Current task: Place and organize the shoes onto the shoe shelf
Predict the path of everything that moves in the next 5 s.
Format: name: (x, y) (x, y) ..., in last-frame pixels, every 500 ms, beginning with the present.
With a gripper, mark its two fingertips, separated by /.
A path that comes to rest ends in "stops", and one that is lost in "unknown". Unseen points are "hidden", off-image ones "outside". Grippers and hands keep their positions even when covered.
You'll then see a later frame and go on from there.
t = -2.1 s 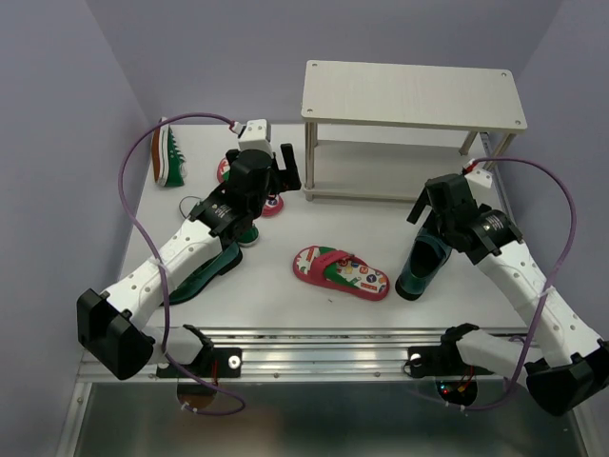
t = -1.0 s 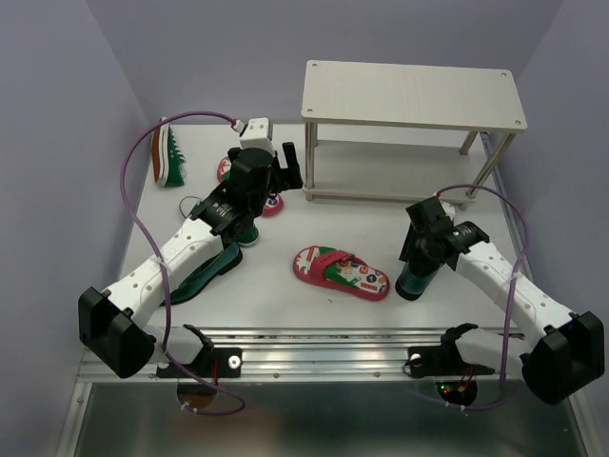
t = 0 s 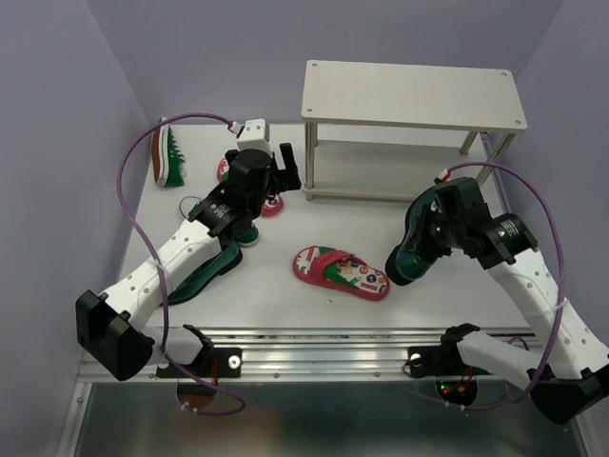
green loafer: (414, 236) (398, 220) (383, 187) (399, 126) (444, 65) (474, 55) (468, 68) (456, 71) (446, 78) (442, 90) (442, 90)
robot's left gripper: (261, 170)/(295, 166) (257, 169)/(291, 165) (257, 170)/(291, 166) (257, 170)/(291, 167) (256, 172)/(290, 168) (255, 174)/(290, 170) (255, 176)/(289, 172) (254, 178)/(288, 173) stops
robot's right gripper: (407, 246)/(407, 246) (391, 240)/(391, 240) (382, 212)/(382, 211) (394, 152)/(394, 152) (428, 99)/(428, 99) (449, 96)/(450, 95) (446, 118)/(446, 118) (441, 119)/(442, 119) (431, 115)/(435, 113) (425, 95)/(457, 82) (443, 80)/(494, 80)

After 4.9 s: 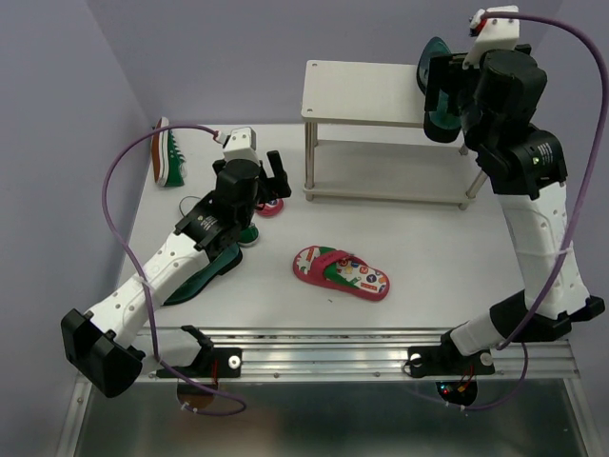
green loafer: (442, 90) (442, 90) (442, 90) (442, 90) (458, 89) (497, 89) (504, 89) stops
robot's left gripper: (251, 178)/(285, 174) (254, 180)/(287, 176) (254, 180)/(288, 176) (254, 180)/(288, 176) (254, 180)/(288, 176) (254, 180)/(287, 176) (254, 181)/(288, 177) (255, 182)/(289, 179) (227, 191)/(258, 181) (206, 242)/(232, 226) (208, 246)/(227, 227)
robot's right gripper: (439, 77)/(491, 74) (432, 112)/(478, 116) (423, 125)/(467, 130) (432, 116)/(474, 119) (440, 115)/(473, 117) (484, 114)/(518, 118) (487, 115)/(521, 118) (486, 112)/(530, 116) (466, 122)/(509, 113) (411, 158)/(429, 139) (361, 193)/(384, 178)

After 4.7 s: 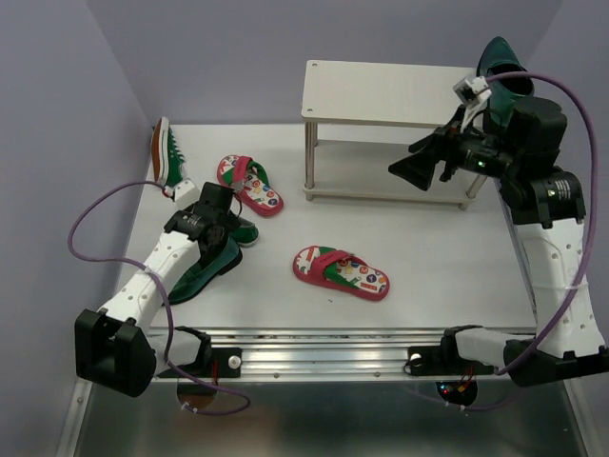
green loafer: (200, 269) (199, 270) (190, 259) (204, 233) (274, 232) (288, 247) (281, 254) (278, 256) (279, 257) (286, 263) (292, 269)
red patterned sandal: (341, 272) (341, 272) (341, 272) (341, 272) (341, 272) (341, 272) (341, 272) (341, 272) (345, 272) (356, 272) (368, 272)
robot's left gripper: (203, 244)/(227, 225) (212, 249)/(228, 232) (213, 241)/(213, 241) (258, 216)/(258, 216) (322, 256)/(322, 256) (318, 279)/(318, 279) (308, 283)/(308, 283) (307, 285)/(307, 285) (306, 283)/(306, 283) (312, 282)/(312, 282) (315, 280)/(328, 291)
robot's right gripper: (390, 166)/(408, 147) (359, 201)/(382, 187) (362, 200)/(388, 187) (363, 197)/(390, 185) (365, 198)/(393, 187) (366, 198)/(395, 187) (362, 213)/(388, 202) (349, 268)/(371, 254) (350, 259)/(352, 258) (378, 260)/(379, 260) (374, 256)/(403, 256)

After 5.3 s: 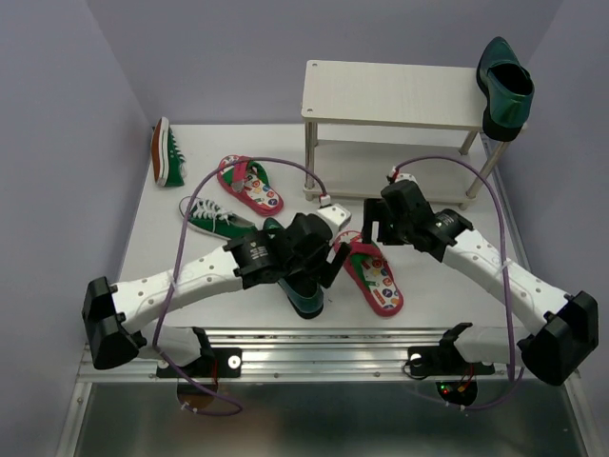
green loafer: (292, 269) (292, 269) (292, 271) (298, 238) (313, 164) (369, 98) (432, 69) (460, 66) (469, 70) stops
robot's left gripper: (307, 249)/(335, 269) (221, 177)/(256, 175) (223, 185)/(256, 181) (219, 182)/(250, 176) (207, 176)/(239, 166) (206, 178)/(238, 168) (213, 178)/(244, 169) (221, 179)/(252, 172) stops
robot's right gripper: (362, 235)/(392, 235) (305, 263)/(333, 251) (304, 287)/(317, 281) (331, 283)/(332, 282) (351, 191)/(351, 190) (407, 124)/(408, 124) (465, 98)/(466, 98) (489, 98)/(489, 98) (495, 102)/(496, 102) (489, 101)/(489, 101) (487, 100)/(487, 100)

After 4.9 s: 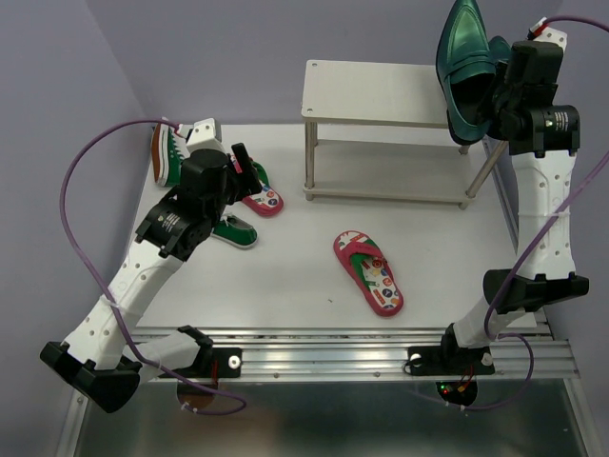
green loafer: (467, 69) (459, 62) (461, 65) (463, 75) (461, 85) stops
robot's left gripper: (225, 179)/(256, 171) (225, 179)/(255, 171) (225, 179)/(255, 171) (225, 179)/(255, 171) (226, 179)/(257, 171) (214, 181)/(244, 171) (180, 192)/(206, 176) (185, 205)/(210, 191) (199, 217)/(224, 204) (220, 190)/(247, 181) (232, 193)/(244, 189)
robot's right gripper: (487, 100)/(488, 100) (482, 96)/(482, 96) (484, 98)/(484, 98) (485, 105)/(487, 106) (473, 65)/(511, 82) (445, 82)/(483, 78) (374, 170)/(400, 159) (352, 247)/(381, 235) (355, 237)/(386, 229) stops

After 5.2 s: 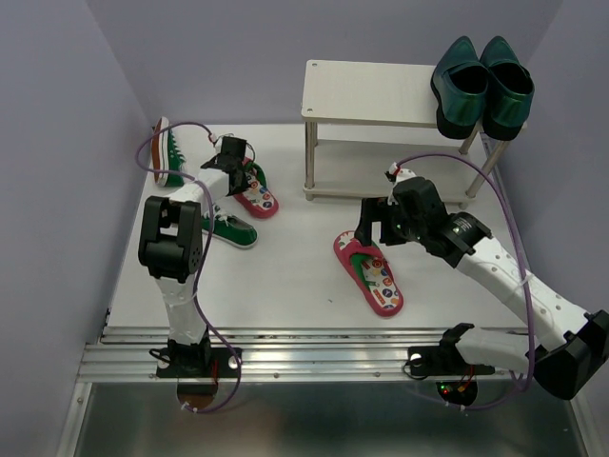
red patterned sandal: (249, 186) (227, 145) (237, 64) (311, 81) (330, 74) (332, 79) (335, 73) (340, 80) (339, 93) stops
robot's left gripper: (236, 190)/(236, 190) (199, 136)/(199, 136) (210, 61)/(211, 61) (286, 80)/(287, 80) (302, 73)/(304, 72) (310, 79)/(311, 79) (313, 76)/(314, 75) (316, 78)/(321, 75) (316, 77)/(328, 71) (312, 74)/(327, 66) (287, 59)/(303, 51)
robot's right gripper: (356, 234)/(387, 230) (357, 238)/(389, 235) (357, 238)/(388, 235) (364, 242)/(395, 242) (366, 244)/(398, 244) (369, 244)/(401, 245) (370, 245)/(401, 246) (371, 244)/(402, 246) (373, 259)/(405, 262) (374, 271)/(404, 276) (374, 266)/(392, 269)

